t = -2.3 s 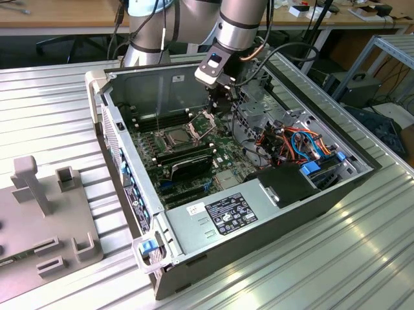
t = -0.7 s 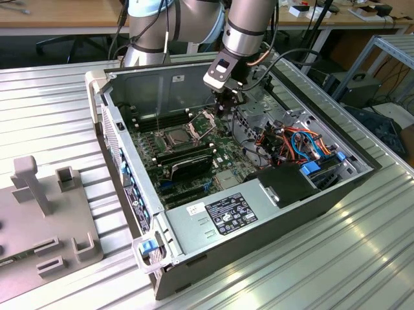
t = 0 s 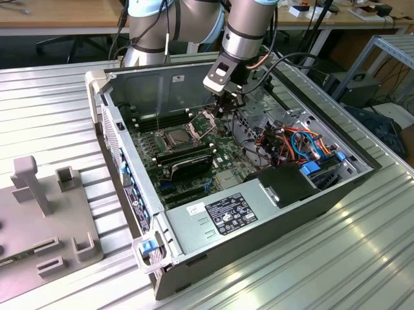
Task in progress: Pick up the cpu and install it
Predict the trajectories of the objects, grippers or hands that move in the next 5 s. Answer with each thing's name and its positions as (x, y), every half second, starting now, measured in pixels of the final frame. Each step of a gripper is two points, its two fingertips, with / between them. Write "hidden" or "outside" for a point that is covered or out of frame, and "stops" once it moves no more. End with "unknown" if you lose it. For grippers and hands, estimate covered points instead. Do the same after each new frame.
metal CPU socket load plate: (202, 125) (202, 125) (202, 125) (202, 125) (202, 125) (202, 125) (201, 125) (201, 124) (197, 122) (188, 128) (180, 133)
gripper: (219, 114)/(219, 114) (219, 115)/(218, 114) (218, 116)/(218, 116) (218, 117)/(218, 117) (218, 118)/(218, 118) (216, 118)/(216, 118) (215, 118)/(215, 118) (213, 119)/(213, 119) (209, 120)/(209, 119) (200, 122)/(200, 121) (191, 124)/(191, 123)

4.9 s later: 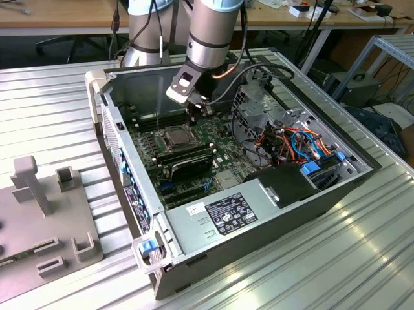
gripper: (193, 123)/(193, 123) (190, 124)/(189, 124) (188, 125)/(188, 125) (183, 128)/(183, 128) (180, 130)/(180, 130) (176, 132)/(176, 132) (173, 133)/(173, 133) (169, 134)/(169, 134) stops

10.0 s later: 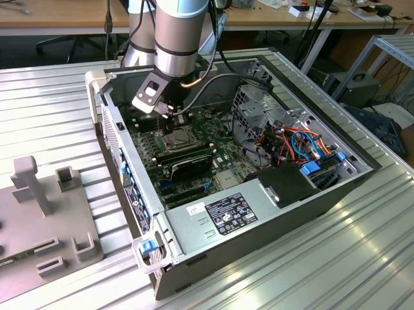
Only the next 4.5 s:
gripper: (168, 131)/(168, 131) (172, 130)/(172, 130) (177, 129)/(177, 129) stops

